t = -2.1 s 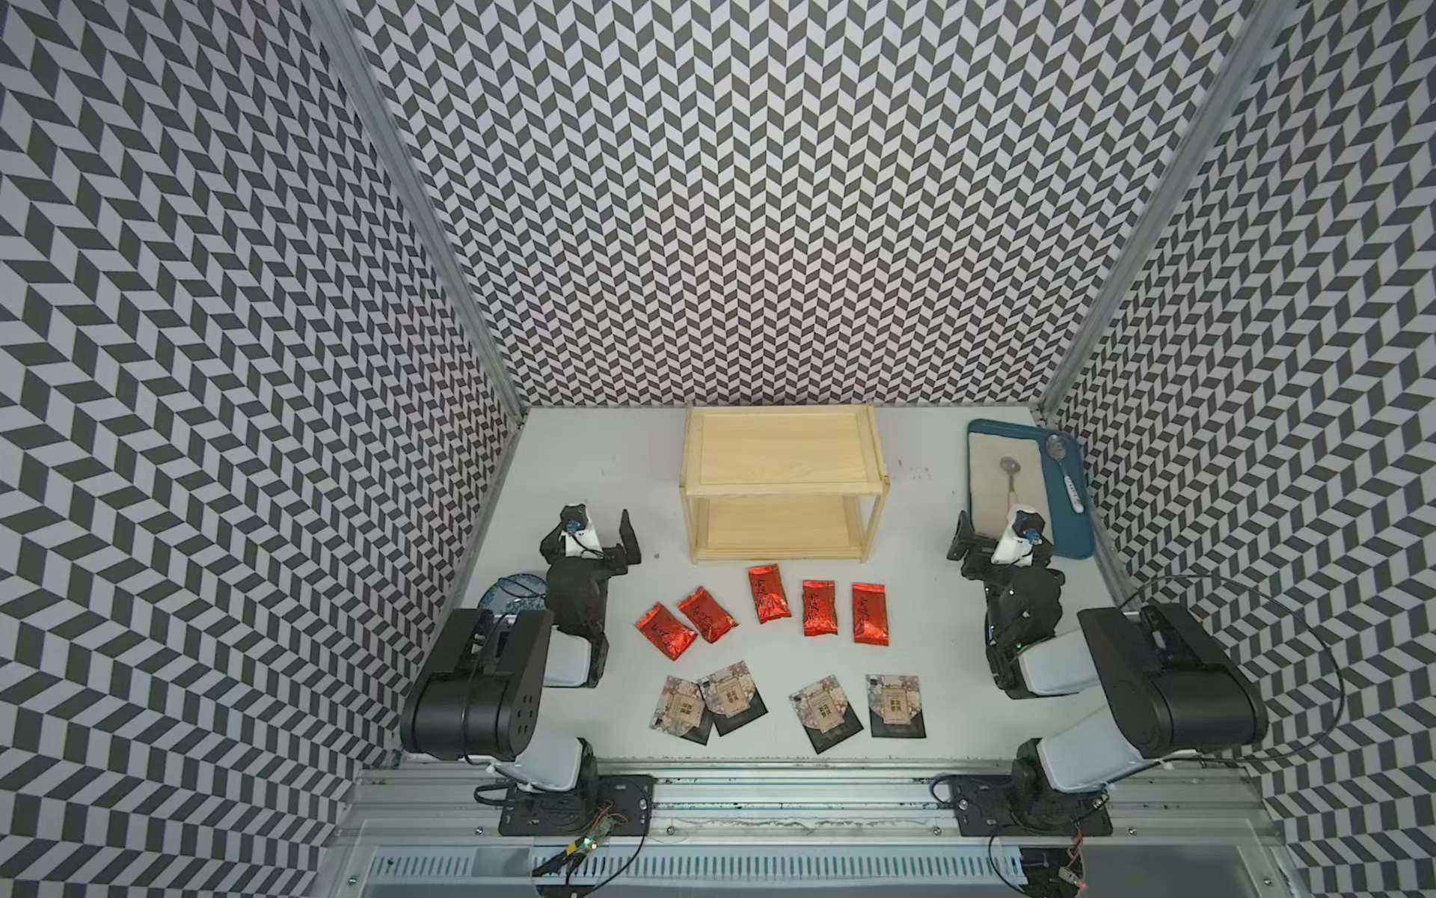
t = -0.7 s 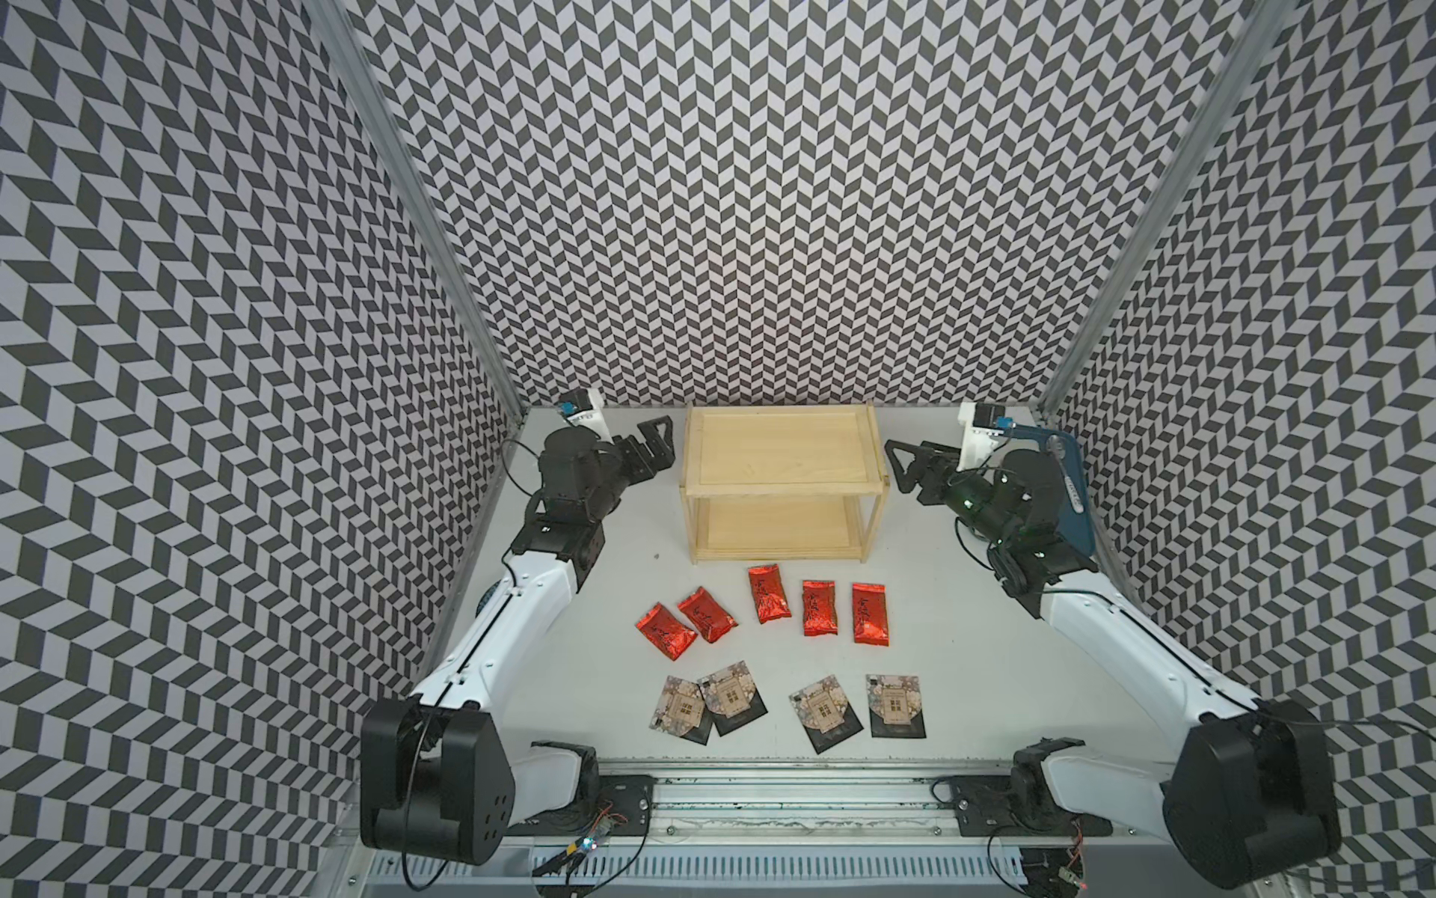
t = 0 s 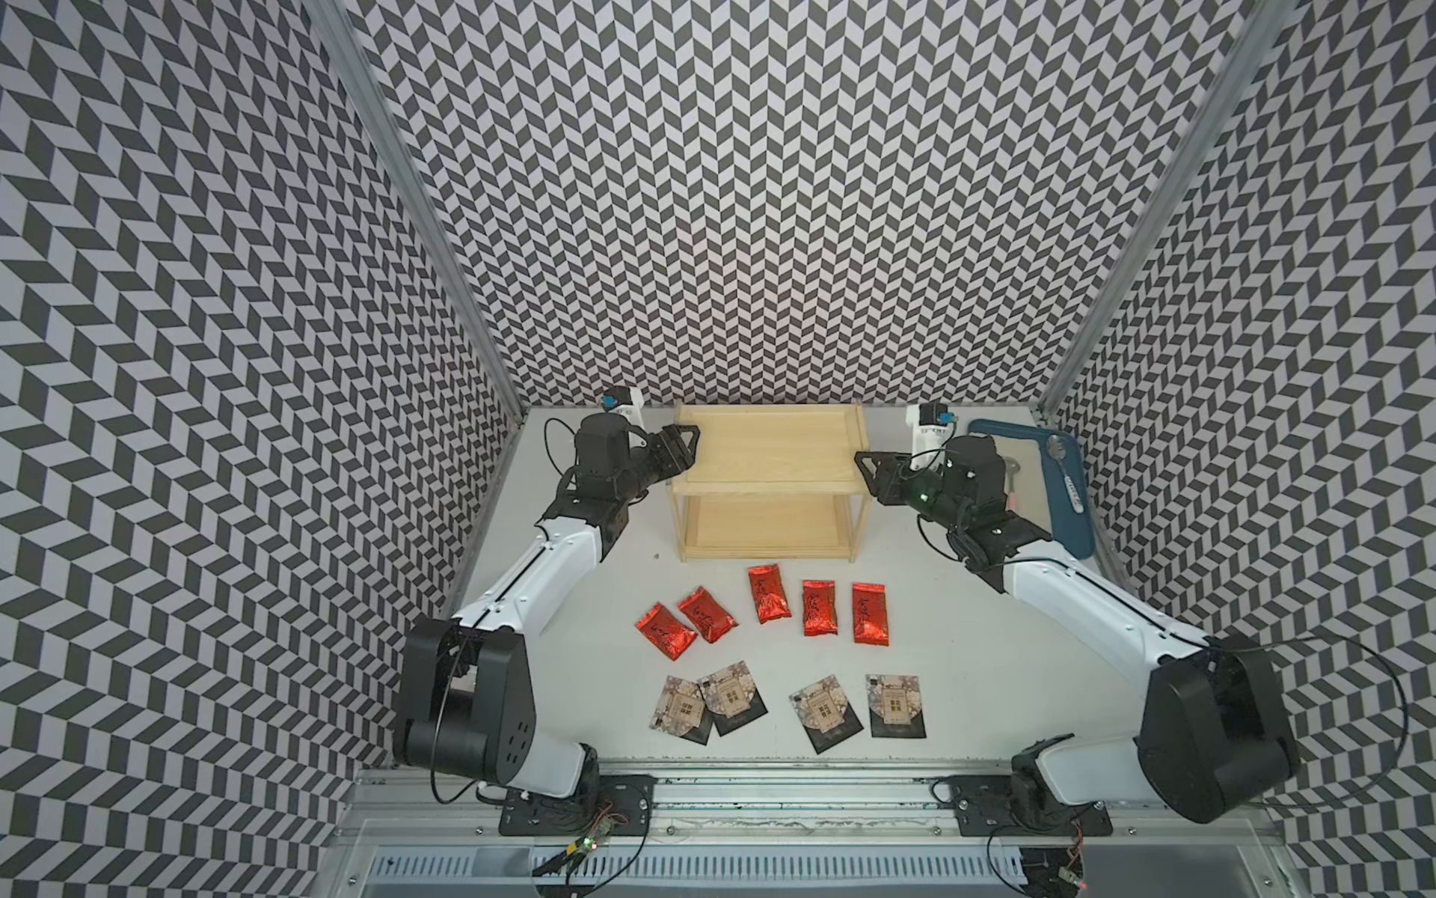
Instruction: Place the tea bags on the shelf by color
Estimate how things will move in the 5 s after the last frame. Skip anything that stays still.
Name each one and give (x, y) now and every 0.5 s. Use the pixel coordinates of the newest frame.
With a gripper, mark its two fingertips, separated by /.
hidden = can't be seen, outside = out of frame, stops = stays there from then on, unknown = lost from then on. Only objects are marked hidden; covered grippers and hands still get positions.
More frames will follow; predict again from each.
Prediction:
red tea bag: (871, 613) (871, 613) (871, 613) (871, 613) (871, 613) (871, 613) (871, 612) (875, 608) (880, 566) (866, 486) (839, 420)
left gripper: (698, 427)/(684, 431) (701, 415)/(684, 420) (697, 406)/(678, 411) (682, 431)/(660, 435) (667, 473)/(642, 477) (668, 491)/(642, 494) (669, 498)/(642, 501) (669, 498)/(642, 501) (670, 492)/(643, 494) (672, 481)/(645, 484) (675, 478)/(648, 480)
right gripper: (855, 453)/(871, 456) (851, 431)/(868, 433) (848, 411)/(868, 414) (858, 461)/(883, 460) (872, 544)/(900, 540) (858, 582)/(892, 579) (856, 599)/(886, 597) (862, 599)/(883, 597) (867, 560)/(885, 558) (855, 487)/(873, 485) (828, 424)/(846, 422)

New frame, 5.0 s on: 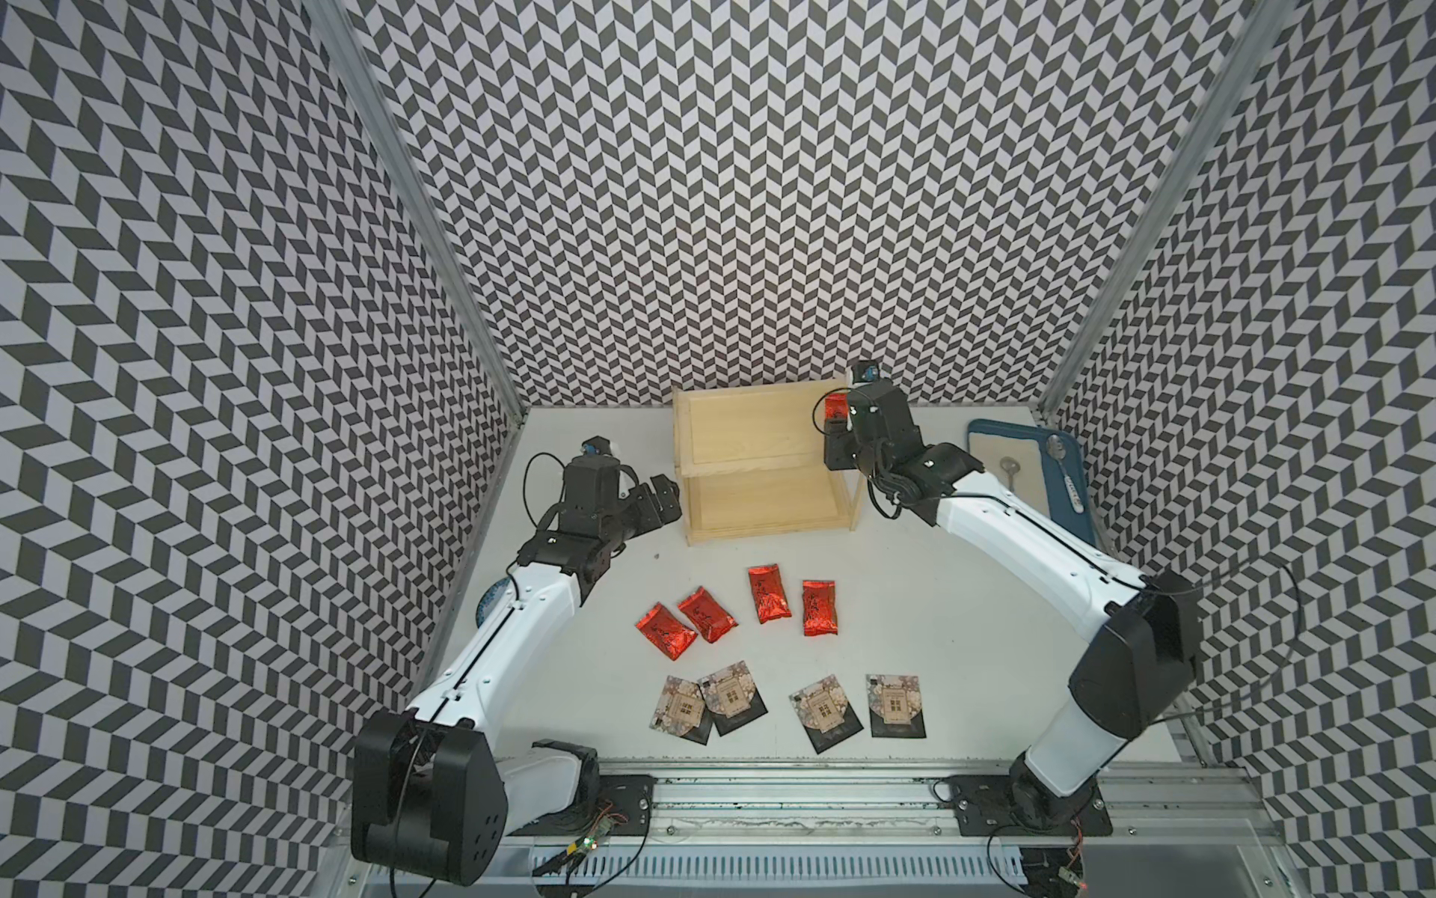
red tea bag: (819, 606) (819, 606) (819, 606) (819, 606) (819, 606) (819, 606) (819, 606) (819, 606) (822, 603) (832, 538) (816, 429)
right gripper: (828, 424)/(846, 422) (826, 411)/(846, 409) (819, 417)/(845, 414) (830, 419)/(862, 417) (844, 485)/(877, 483) (822, 576)/(854, 574) (811, 590)/(840, 588) (805, 597)/(831, 595) (809, 594)/(830, 592) (820, 539)/(839, 537) (805, 440)/(823, 438)

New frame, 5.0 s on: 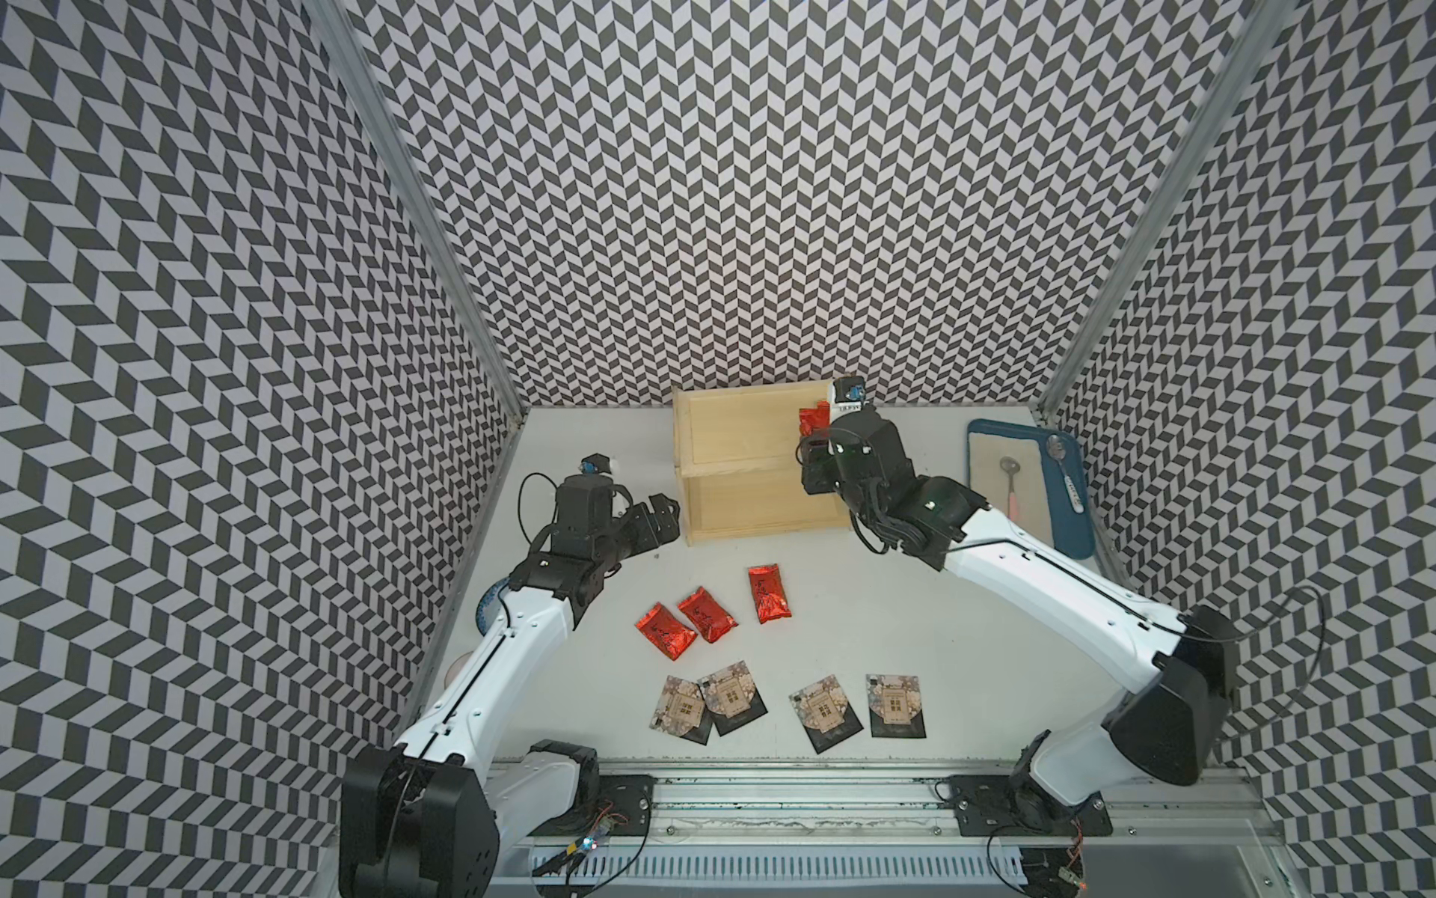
red tea bag: (767, 593) (767, 593) (767, 593) (767, 593) (767, 593) (767, 593) (767, 593) (767, 593) (767, 593) (761, 597) (768, 548)
left gripper: (675, 498)/(648, 501) (678, 498)/(651, 501) (678, 498)/(651, 501) (677, 499)/(650, 501) (675, 504)/(648, 506) (674, 520)/(647, 520) stops
right gripper: (805, 442)/(823, 440) (801, 411)/(819, 409) (790, 415)/(808, 413) (786, 416)/(816, 414) (788, 423)/(821, 422) (778, 531)/(810, 525) (775, 568)/(807, 564) (766, 572)/(798, 567) (759, 587)/(788, 581) (748, 594)/(769, 588) (754, 551)/(775, 545)

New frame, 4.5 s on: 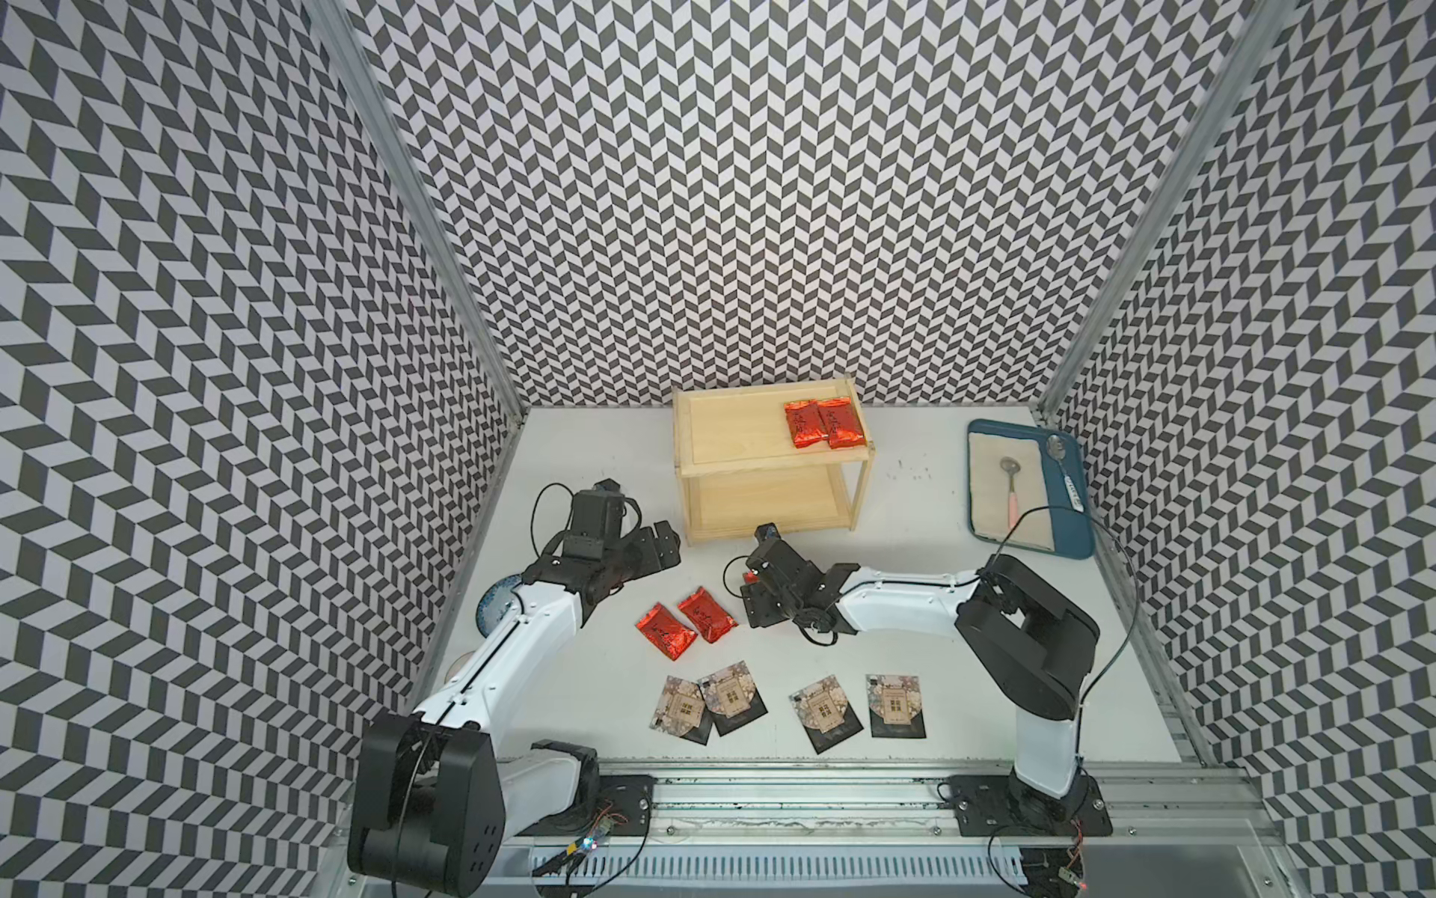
red tea bag: (761, 597) (768, 544) (776, 492) (773, 430) stops
right gripper: (747, 595)/(767, 588) (755, 548)/(775, 542) (763, 501)/(783, 496) (759, 437)/(779, 433) (756, 428)/(779, 424) (738, 481)/(770, 473) (721, 547)/(753, 534) (707, 596)/(738, 578) (696, 622)/(725, 597) (697, 617)/(719, 601) (710, 601)/(731, 588)

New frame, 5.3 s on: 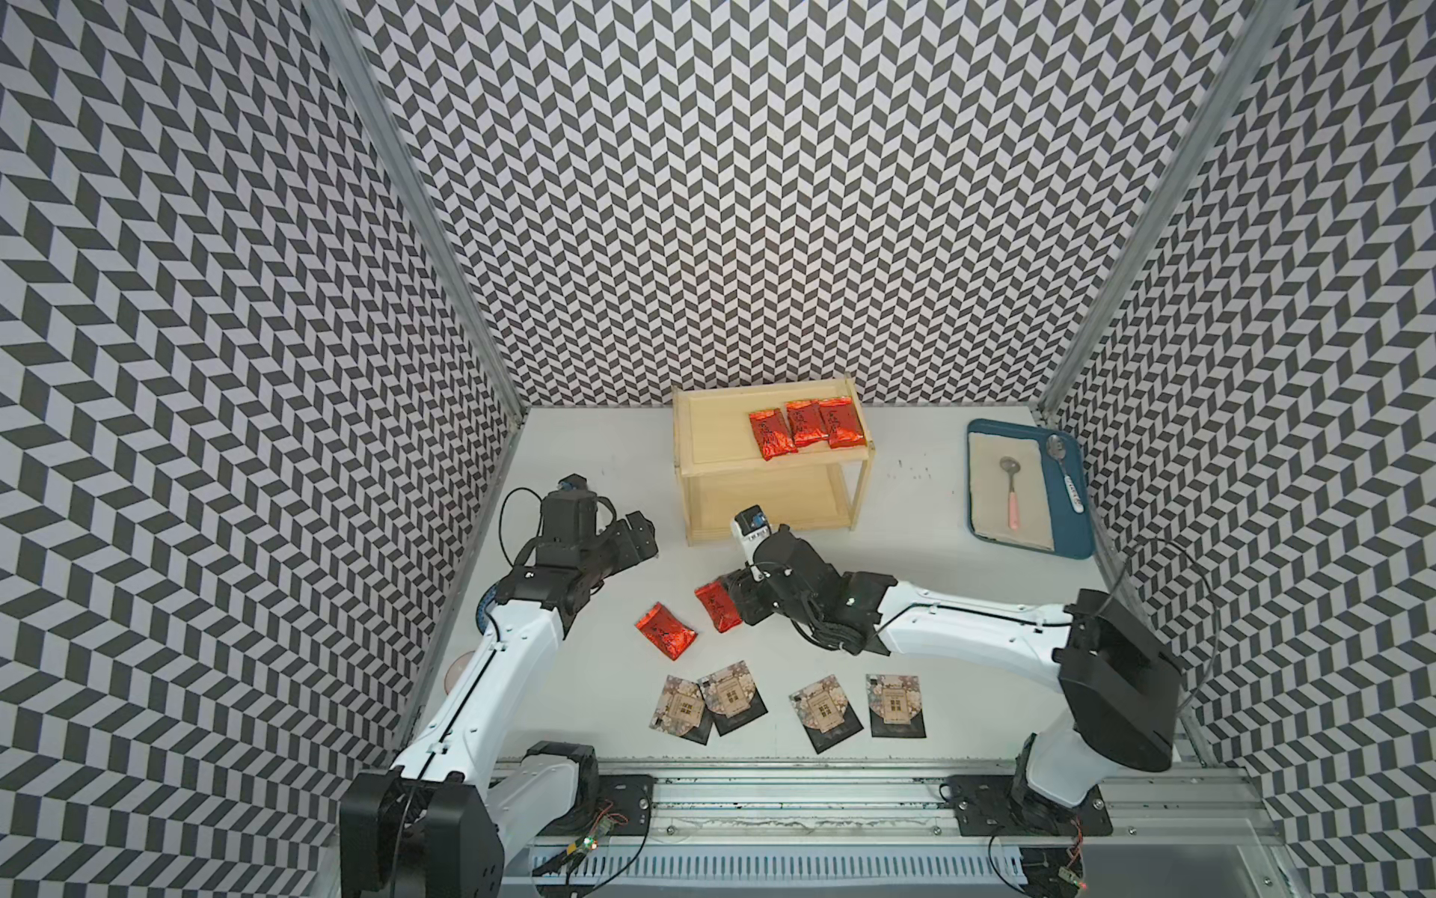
red tea bag: (720, 604) (719, 604) (719, 604) (718, 603) (725, 532) (731, 440) stops
left gripper: (651, 519)/(626, 516) (651, 519)/(626, 516) (651, 519)/(626, 516) (651, 519)/(626, 516) (651, 519)/(626, 516) (651, 519)/(626, 516) (651, 519)/(626, 516) (651, 519)/(626, 516) (650, 519)/(625, 517) (662, 542)/(633, 539) (691, 593)/(641, 621)
right gripper: (725, 584)/(752, 570) (717, 592)/(742, 579) (709, 600)/(732, 588) (703, 605)/(724, 594) (715, 537)/(733, 528) (718, 444)/(738, 438) (718, 427)/(738, 422) (716, 430)/(741, 424) (714, 427)/(747, 420) (740, 465)/(774, 455) (777, 563)/(810, 550)

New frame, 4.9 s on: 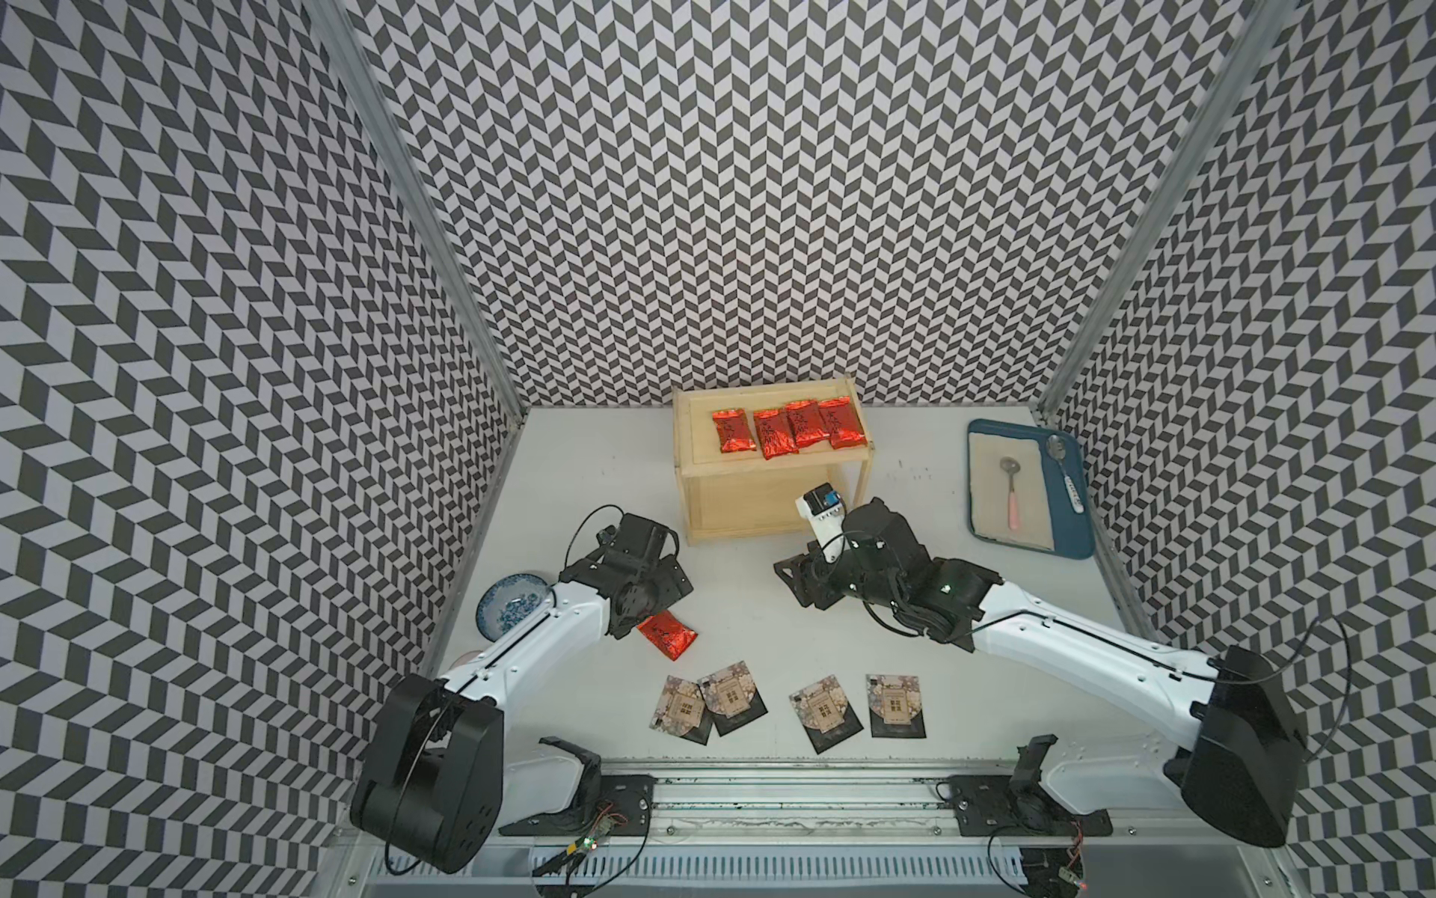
red tea bag: (666, 631) (666, 631) (668, 632) (669, 633) (666, 631) (664, 579) hidden hidden hidden (700, 440) (700, 440)
left gripper: (689, 590)/(644, 613) (698, 602)/(631, 651) (692, 613)/(637, 652) (684, 622)/(642, 651) (680, 622)/(642, 642) (680, 577)/(648, 593) (691, 474)/(671, 480) (702, 460)/(681, 466) (714, 447)/(691, 451) (696, 423)/(671, 417) (689, 405)/(663, 392)
right gripper: (776, 566)/(808, 552) (781, 555)/(817, 541) (785, 553)/(819, 540) (790, 550)/(823, 537) (799, 541)/(835, 530) (803, 537)/(839, 525) (810, 530)/(846, 521) (813, 529)/(849, 520) (817, 528)/(853, 519) (831, 481)/(867, 474) (867, 412)/(903, 410)

